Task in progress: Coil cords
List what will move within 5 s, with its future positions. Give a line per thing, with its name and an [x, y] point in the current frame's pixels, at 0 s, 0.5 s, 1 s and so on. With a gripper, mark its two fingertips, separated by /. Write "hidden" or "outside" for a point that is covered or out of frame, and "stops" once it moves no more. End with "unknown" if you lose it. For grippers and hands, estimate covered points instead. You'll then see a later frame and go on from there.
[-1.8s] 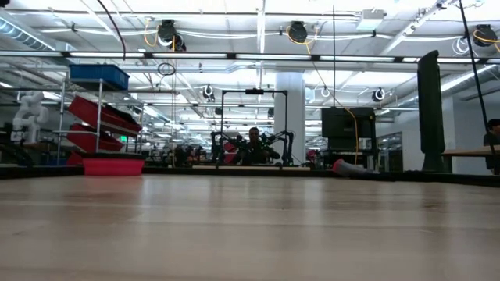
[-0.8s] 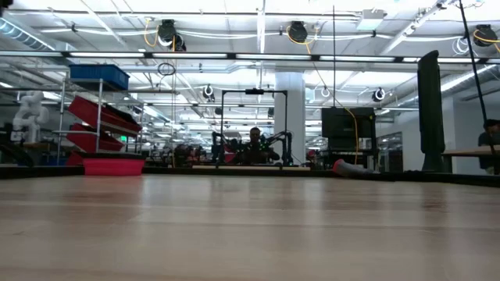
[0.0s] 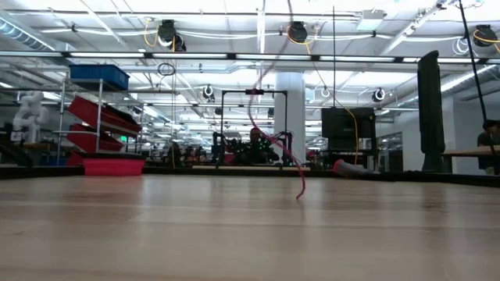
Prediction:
red cord: [262, 98] [250, 102] [238, 107] [232, 108] [233, 106] [235, 106] [234, 104] [240, 100] [170, 73] [158, 67] [162, 66]

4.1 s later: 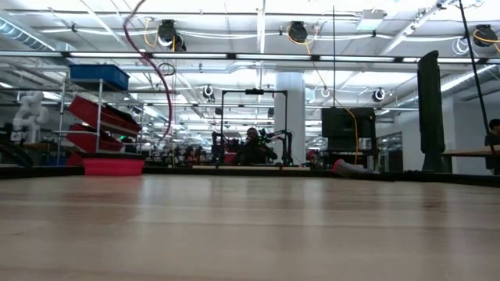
red cord: [155, 67] [159, 67] [163, 66] [166, 66] [136, 62] [144, 76] [204, 65] [333, 37] [350, 18] hidden hidden
robot's right gripper: outside outside outside outside outside [170, 4]/[170, 4] outside outside outside outside outside

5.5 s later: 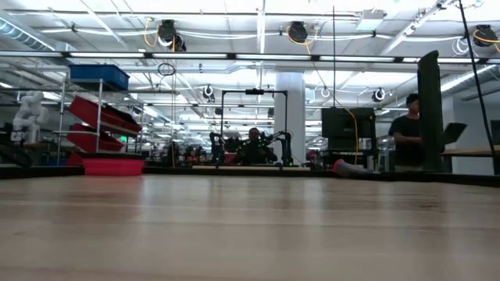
red cord: hidden [282, 17] [265, 18] [274, 8] [281, 3] hidden hidden hidden [231, 1] [227, 1] [222, 1]

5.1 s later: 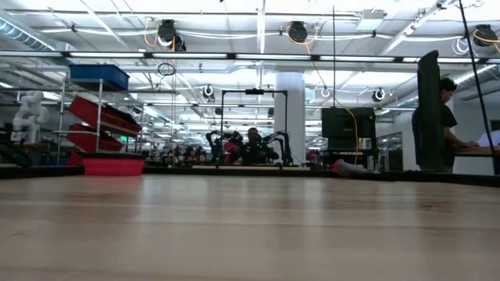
red cord: [221, 1] hidden hidden hidden hidden hidden hidden hidden [326, 10] hidden hidden

